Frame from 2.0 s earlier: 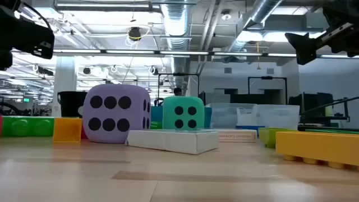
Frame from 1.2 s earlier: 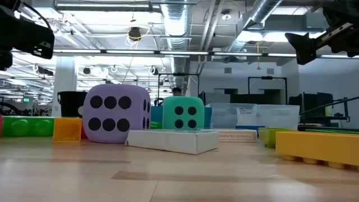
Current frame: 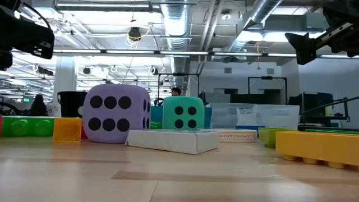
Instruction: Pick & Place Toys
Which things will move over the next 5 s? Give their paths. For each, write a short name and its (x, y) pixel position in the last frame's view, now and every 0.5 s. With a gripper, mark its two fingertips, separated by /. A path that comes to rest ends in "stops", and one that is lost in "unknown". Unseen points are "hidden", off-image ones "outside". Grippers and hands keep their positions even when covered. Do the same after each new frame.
robot's left gripper: (52, 35)/(52, 35) (52, 35)/(52, 35) (52, 35)/(52, 35) outside (59, 10)/(59, 10) (78, 19)/(78, 19) (91, 30)/(91, 30) stops
robot's right gripper: (322, 8)/(285, 37) (322, 8)/(285, 37) (318, 12)/(283, 37) (318, 1)/(283, 31) outside/(285, 30) outside/(287, 16) outside/(280, 29) outside/(280, 9) (280, 42)/(269, 50) (250, 67)/(242, 72) (264, 118)/(254, 113)

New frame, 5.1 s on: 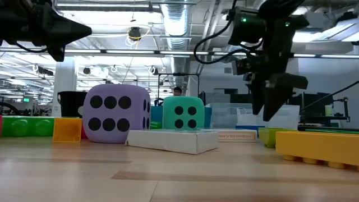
blue toy block: (250, 132) (250, 132) (250, 132) (250, 132) (250, 132) (250, 126) (246, 115) (226, 92) (205, 68) (193, 49) (211, 42)
robot's left gripper: (92, 33)/(92, 33) (92, 34)/(92, 34) (92, 34)/(92, 34) (92, 34)/(92, 34) (91, 34)/(91, 34) (91, 33)/(91, 33) (91, 33)/(91, 33) (91, 30)/(91, 30) outside (92, 16)/(92, 16) (94, 24)/(94, 24)
robot's right gripper: (263, 121)/(254, 115) (257, 119)/(245, 113) (256, 119)/(245, 115) (256, 119)/(245, 116) (249, 117)/(239, 115) (258, 145)/(245, 139) (246, 118)/(242, 116) (231, 68)/(231, 68) (196, 30)/(199, 33) (180, 42)/(185, 46) (206, 32)/(210, 37)

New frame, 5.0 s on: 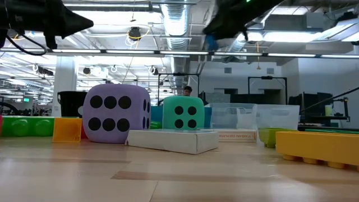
blue toy block: (211, 42) (264, 29) (265, 54) (260, 81) (262, 105) (264, 123) stops
robot's left gripper: (94, 24)/(94, 24) (94, 24)/(94, 24) (94, 25)/(94, 25) (98, 32)/(98, 32) (98, 28)/(98, 28) (98, 28)/(98, 28) (99, 29)/(99, 29) (94, 6)/(94, 6) (79, 3)/(79, 3) (84, 2)/(84, 2) (84, 3)/(84, 3)
robot's right gripper: (206, 32)/(210, 37) (256, 21)/(259, 26) (255, 46)/(259, 49) (250, 78)/(256, 78) (252, 91)/(262, 91) (244, 80)/(261, 83) (234, 41)/(240, 55) (259, 9)/(256, 36) outside/(274, 17) (288, 2)/(282, 32) outside/(267, 35)

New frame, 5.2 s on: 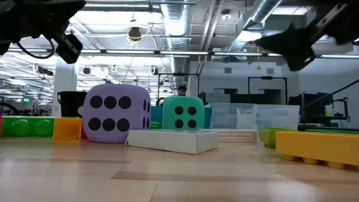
long yellow toy block: (321, 149) (321, 149) (321, 149) (321, 149) (321, 149) (321, 149) (321, 149) (321, 149) (321, 149) (319, 147) (296, 85)
robot's left gripper: (84, 3)/(84, 3) (85, 4)/(85, 4) outside outside outside outside outside outside outside outside outside
robot's right gripper: (286, 1)/(256, 46) (263, 51)/(259, 76) (276, 32)/(287, 58) outside (309, 56)/(338, 71) (321, 40)/(336, 62) outside (339, 106)/(340, 125) (307, 169)/(323, 167) (313, 175)/(320, 173) (287, 96)/(298, 95)

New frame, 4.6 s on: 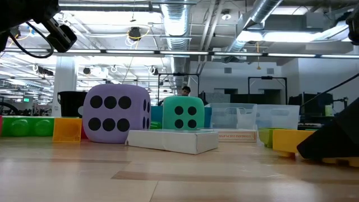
long yellow toy block: (318, 146) (291, 69) (231, 26) (214, 1) (233, 0) (256, 17) (259, 66) (265, 92) (277, 109) (281, 125) (282, 125)
robot's right gripper: (312, 173)/(320, 171) (277, 74)/(288, 72) (218, 31)/(229, 32) outside outside (252, 23)/(258, 23) (254, 74)/(261, 73) (260, 101)/(267, 100) (269, 113)/(279, 111) (265, 111)/(277, 110) (256, 68)/(269, 70)

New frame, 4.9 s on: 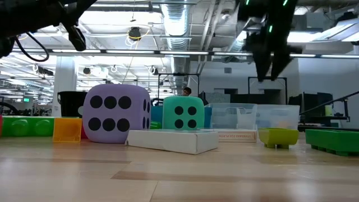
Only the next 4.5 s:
long green toy block: (335, 141) (335, 141) (335, 141) (335, 141) (334, 141) (328, 138) (322, 136) (304, 122) (285, 105) (265, 88)
robot's right gripper: (259, 80)/(271, 79) (270, 33)/(285, 48) (267, 42)/(292, 54) (289, 98)/(324, 95) (351, 100)/outside (321, 112)/outside (317, 137)/outside (308, 135)/(353, 135) (296, 102)/(336, 103) (257, 90)/(286, 90)

